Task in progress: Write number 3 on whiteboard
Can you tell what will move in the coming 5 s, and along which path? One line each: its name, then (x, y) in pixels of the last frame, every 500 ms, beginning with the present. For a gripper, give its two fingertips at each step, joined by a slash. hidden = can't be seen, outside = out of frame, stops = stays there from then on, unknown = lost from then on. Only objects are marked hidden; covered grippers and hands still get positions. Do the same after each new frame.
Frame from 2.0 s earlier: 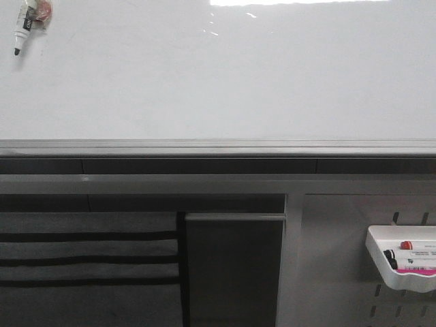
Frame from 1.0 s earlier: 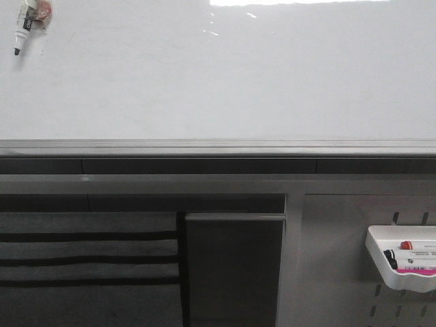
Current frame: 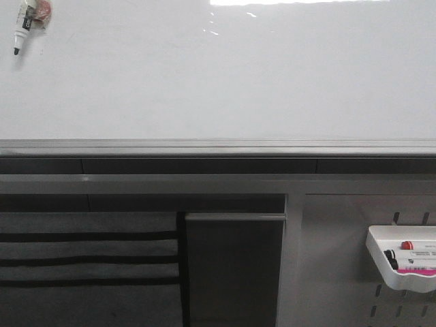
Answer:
black marker with taped red magnet: (29, 7) (29, 7) (29, 7) (29, 7) (28, 7) (26, 7) (27, 6) (37, 1) (109, 6) (156, 7) (165, 2)
robot's left gripper: outside outside outside outside outside/(6, 16) (16, 23)/(49, 33) (28, 29)/(38, 32) (6, 7)/(13, 10) (88, 66)/(86, 71) (106, 75)/(101, 81) (117, 66)/(113, 72)

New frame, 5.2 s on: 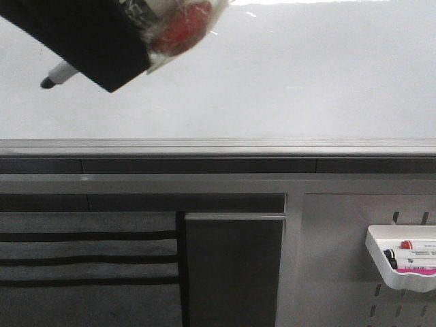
black marker with taped red magnet: (169, 0) (170, 0) (240, 0) (257, 0) (256, 0) (255, 0) (251, 18) (244, 32) (234, 35) (275, 5) (299, 17)
robot's left gripper: (125, 60)/(121, 65) (126, 58)/(122, 65) outside outside outside outside outside outside outside stops

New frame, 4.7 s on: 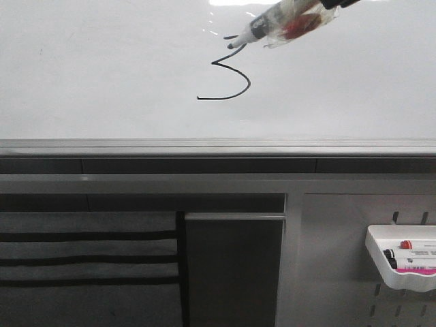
black marker with taped red magnet: (292, 8) (304, 22) (254, 8) (219, 0) (220, 0) (222, 0) (184, 0) (18, 0) (29, 27) (31, 34) (31, 38)
robot's left gripper: outside outside (121, 21)/(112, 44) (188, 29)/(186, 56) (196, 27)/(194, 43) (196, 30)/(195, 37) (171, 14)/(172, 18) (15, 12)/(23, 13) (31, 57)/(38, 57) (34, 63)/(41, 63) (13, 40)/(44, 42)

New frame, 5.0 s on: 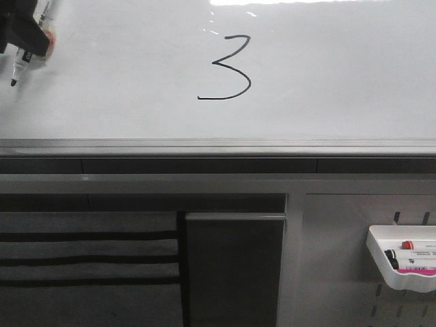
robot's left gripper: (12, 40)/(44, 41) outside outside outside outside outside outside stops

